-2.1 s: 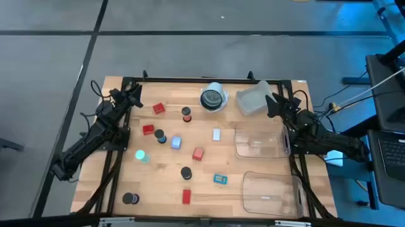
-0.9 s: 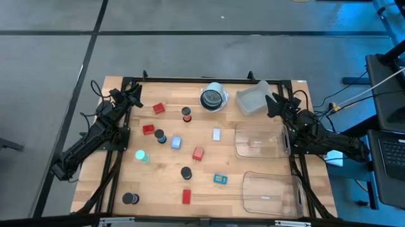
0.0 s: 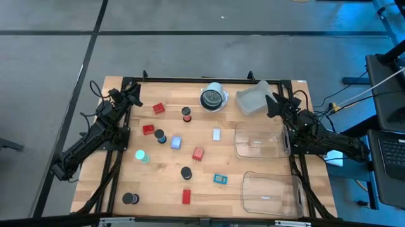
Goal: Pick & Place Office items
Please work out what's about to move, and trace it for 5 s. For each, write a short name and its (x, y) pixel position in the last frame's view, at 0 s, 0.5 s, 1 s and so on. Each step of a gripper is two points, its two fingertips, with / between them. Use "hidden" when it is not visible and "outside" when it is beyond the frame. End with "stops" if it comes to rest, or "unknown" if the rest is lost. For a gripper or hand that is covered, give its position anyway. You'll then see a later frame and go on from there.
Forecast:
robot's left gripper: (138, 84)/(140, 84) (137, 84)/(140, 84) (142, 86)/(144, 89) (149, 87)/(153, 93) (146, 84)/(151, 89) (148, 89)/(153, 93) (157, 100)/(160, 104) stops
robot's right gripper: (267, 95)/(274, 93) (264, 97)/(270, 94) (263, 98)/(268, 95) (268, 93)/(273, 89) (241, 93)/(248, 88) (213, 118)/(222, 117) (203, 127)/(214, 126) (206, 134)/(214, 125) (208, 141)/(212, 129) (206, 129)/(220, 126) (204, 129)/(218, 126)

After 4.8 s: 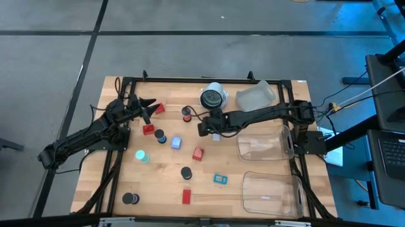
robot's right gripper: (204, 128)/(217, 125) (205, 129)/(218, 126) (208, 139)/(218, 129) (214, 145)/(216, 131) (214, 142)/(218, 129) (213, 143)/(217, 133) (225, 129)/(230, 118) (250, 105)/(260, 99) (254, 95)/(265, 92) (248, 101)/(258, 97) (246, 101)/(258, 97)

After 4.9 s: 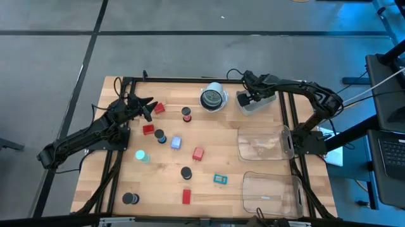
robot's right gripper: (247, 101)/(258, 97) (244, 98)/(256, 93) (222, 121)/(230, 111) (212, 167)/(213, 151) (213, 185)/(215, 170) (219, 184)/(221, 168) (219, 184)/(221, 168) (219, 181)/(220, 172) (216, 181)/(216, 175) (229, 143)/(230, 137) (250, 105)/(253, 100)

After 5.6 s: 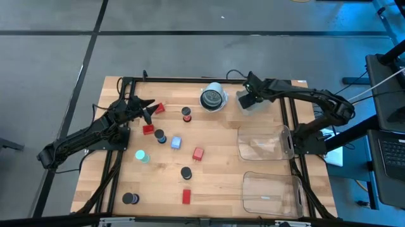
red block: (159, 108) (159, 108) (159, 108) (159, 108) (159, 108) (159, 108) (159, 108) (160, 108) (169, 108) (177, 110) (185, 125)
robot's left gripper: (155, 101)/(159, 105) (155, 101)/(159, 105) (154, 100)/(158, 105) (155, 102)/(159, 106) (157, 102)/(163, 109) (157, 99)/(164, 107) (157, 101)/(164, 109) (156, 106)/(163, 113) (161, 100)/(166, 105) (180, 113)/(180, 119) (189, 132)/(187, 140)
robot's right gripper: (250, 99)/(255, 97) (247, 100)/(252, 98) (246, 101)/(253, 98) (238, 96)/(248, 90) (232, 105)/(241, 97) (234, 111)/(242, 102) (235, 112)/(241, 102) (235, 112)/(241, 102) (234, 112)/(240, 102) (214, 119)/(216, 107) (203, 138)/(201, 123)

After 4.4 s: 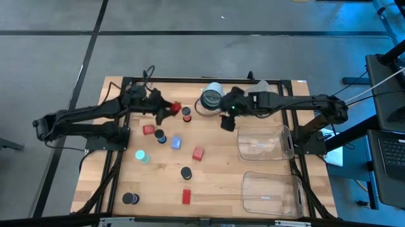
red block: (175, 107) (183, 122) (191, 138) (192, 142) (191, 143) (191, 145) (190, 148) (199, 141) hidden hidden hidden
robot's left gripper: (177, 108)/(178, 113) (188, 130)/(185, 137) (194, 138)/(191, 146) (195, 141)/(190, 148) (195, 141)/(190, 148) (194, 142)/(190, 149) (194, 145)/(188, 152) (198, 130)/(191, 140) (196, 112)/(194, 121) (196, 113)/(195, 121) (197, 118)/(195, 127)
robot's right gripper: (219, 116)/(222, 104) (204, 133)/(202, 119) (199, 146)/(195, 127) (194, 153)/(188, 136) (193, 155)/(187, 140) (190, 151)/(186, 141) (190, 153)/(187, 147) (193, 150)/(190, 144) (236, 138)/(237, 133) (259, 147)/(263, 144) (271, 149)/(276, 146)

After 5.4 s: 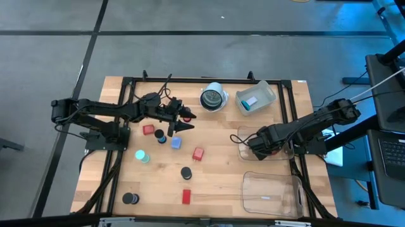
red block: (198, 154) (198, 154) (198, 154) (198, 154) (198, 154) (199, 154) (199, 155) (199, 155) (202, 149) (219, 141) (250, 147)
robot's left gripper: (197, 118)/(195, 127) (197, 118)/(194, 127) (194, 121)/(190, 128) (187, 112)/(181, 118) (174, 103)/(168, 110) (174, 101)/(170, 109) stops
robot's right gripper: (269, 150)/(275, 146) (271, 148)/(280, 141) (235, 133)/(239, 122) (211, 146)/(209, 133) (206, 154)/(197, 145) (203, 159)/(194, 149) (204, 161)/(197, 150) (202, 160)/(199, 152) (202, 155)/(201, 147) (221, 137)/(223, 129) (251, 153)/(257, 147)

